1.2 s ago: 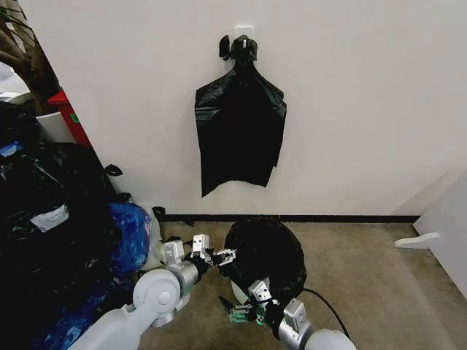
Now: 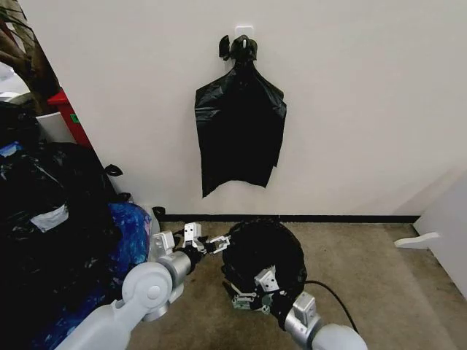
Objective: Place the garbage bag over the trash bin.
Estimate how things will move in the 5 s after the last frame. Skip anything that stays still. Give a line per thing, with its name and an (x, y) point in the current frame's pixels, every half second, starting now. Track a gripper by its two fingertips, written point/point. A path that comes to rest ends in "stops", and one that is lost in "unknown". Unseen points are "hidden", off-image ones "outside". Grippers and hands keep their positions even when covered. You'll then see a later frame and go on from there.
robot's left gripper: (207, 237)/(230, 233) (208, 243)/(231, 238) (205, 249)/(226, 244) (206, 246)/(228, 241) (208, 236)/(223, 223) (200, 249)/(213, 239) (203, 242)/(217, 233) (207, 241)/(221, 233) (211, 248)/(226, 241) (206, 252)/(221, 246) (211, 242)/(226, 235)
robot's right gripper: (249, 261)/(225, 281) (261, 243)/(235, 260) (266, 241)/(240, 257) (267, 239)/(240, 254) (271, 242)/(244, 256) (275, 245)/(250, 258) (279, 244)/(254, 257) (285, 240)/(260, 252) (287, 239)/(262, 251) (288, 238)/(263, 250) (285, 240)/(259, 252)

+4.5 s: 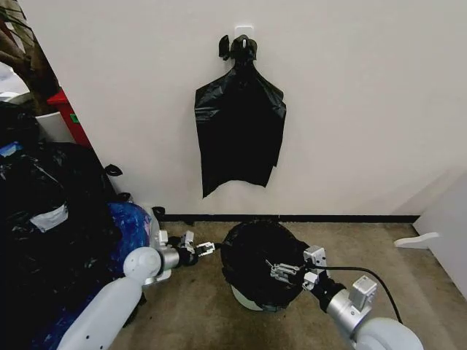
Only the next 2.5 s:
robot's left gripper: (206, 252)/(221, 246) (211, 242)/(226, 235) (215, 251)/(232, 246) (206, 253)/(223, 248) (197, 226)/(217, 227) (148, 194)/(177, 201)
robot's right gripper: (288, 238)/(263, 250) (285, 240)/(259, 252) (284, 241)/(259, 253) (283, 241)/(258, 253) (297, 231)/(270, 240) (313, 229)/(284, 234)

